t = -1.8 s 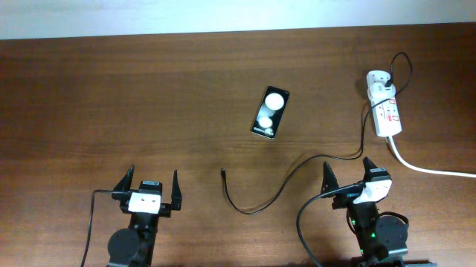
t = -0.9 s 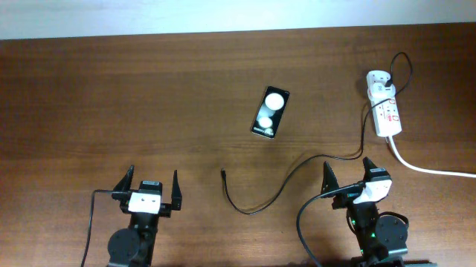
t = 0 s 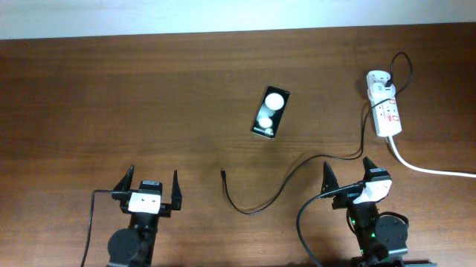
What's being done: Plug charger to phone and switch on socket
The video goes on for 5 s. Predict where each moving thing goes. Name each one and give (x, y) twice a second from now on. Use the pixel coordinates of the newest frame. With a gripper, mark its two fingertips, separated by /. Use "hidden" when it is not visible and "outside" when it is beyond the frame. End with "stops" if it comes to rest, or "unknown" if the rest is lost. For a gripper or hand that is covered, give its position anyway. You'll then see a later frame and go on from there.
robot's left gripper: (134, 167)/(174, 171) (134, 167)/(174, 171) (134, 167)/(174, 171) (131, 164)/(173, 168) (142, 140)/(184, 151) (170, 153)/(203, 154) (167, 142)/(202, 139) (192, 140)/(225, 141) (224, 86)/(256, 90) (236, 101)/(264, 110) (261, 106)/(288, 120)

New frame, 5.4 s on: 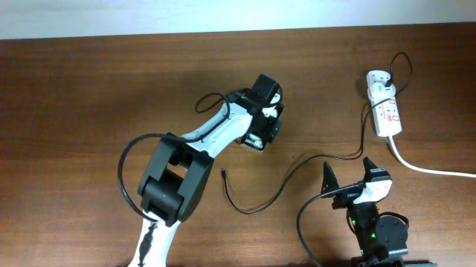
black smartphone: (263, 125) (252, 129) (250, 128) (250, 128) (250, 129) (249, 131) (245, 132) (230, 133) (221, 133) stops
robot's left gripper: (251, 122)/(273, 133) (208, 135)/(239, 137) (226, 128)/(256, 138) (240, 113)/(264, 131) (228, 137)/(256, 147) (239, 110)/(266, 125) (237, 120)/(263, 134) (233, 126)/(257, 134) (199, 128)/(229, 123) (200, 128)/(230, 124) (202, 128)/(233, 126)

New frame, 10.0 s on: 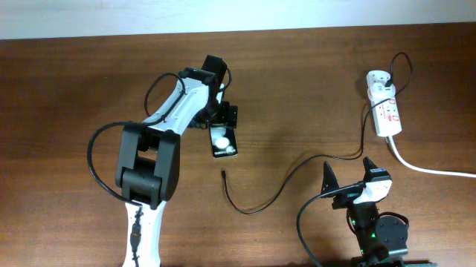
robot's left gripper: (202, 127)/(232, 127) (202, 127)/(232, 127) (202, 127)/(232, 127) (202, 127)/(232, 127) (202, 127)/(232, 127) (202, 127)/(232, 127) (202, 127)/(232, 127) (204, 118)/(234, 118) (211, 134)/(242, 133) (210, 134)/(239, 132) (212, 132)/(235, 131)

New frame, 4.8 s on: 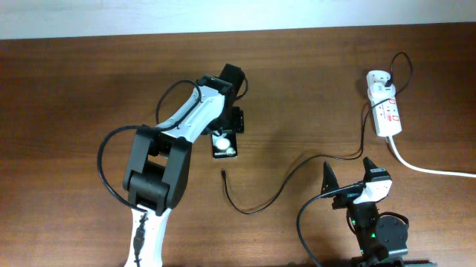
black smartphone: (224, 133) (222, 135) (228, 139) (228, 139) (228, 139) (228, 139) (220, 141) (228, 145) (231, 147) (229, 145) (229, 115)
robot's left gripper: (212, 134)/(236, 132) (214, 132)/(235, 130) (216, 132)/(243, 130) (214, 136)/(246, 136) (216, 134)/(244, 134) (218, 132)/(242, 135) (212, 135)/(234, 133) (224, 139)/(244, 136) (224, 139)/(248, 135) (222, 137)/(248, 133) (240, 109)/(247, 110)
robot's right gripper: (326, 163)/(363, 159) (326, 163)/(363, 159) (313, 145)/(348, 137) (290, 155)/(318, 156) (290, 154)/(317, 155) (290, 159)/(318, 161) (263, 160)/(286, 163) (221, 149)/(238, 151) (224, 149)/(237, 150) (227, 147)/(227, 147) (232, 118)/(232, 118)

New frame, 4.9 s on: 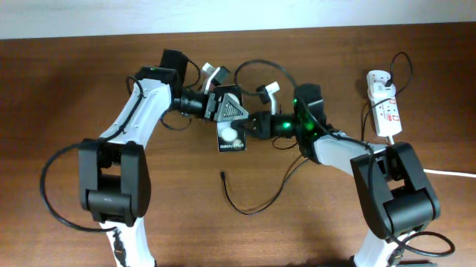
black smartphone: (230, 119) (225, 101) (227, 99) (223, 104) (208, 127) (206, 147) (204, 153) (198, 147) (191, 139) (184, 131) (186, 122)
robot's left gripper: (237, 117)/(248, 116) (233, 94)/(233, 96) (232, 93)/(233, 96) (235, 95)/(235, 95) (210, 115)/(210, 115) (207, 143)/(208, 143) (204, 147)/(208, 147) (193, 134)/(193, 134) (186, 126)/(186, 126) stops
robot's right gripper: (232, 126)/(232, 126) (229, 108)/(229, 108) (230, 107)/(230, 107) (229, 108)/(230, 108) (242, 125)/(243, 130) (239, 161)/(256, 162) (237, 159)/(257, 160) (237, 173)/(250, 171) (232, 183)/(241, 180) (243, 169)/(250, 169) (245, 169)/(247, 168)

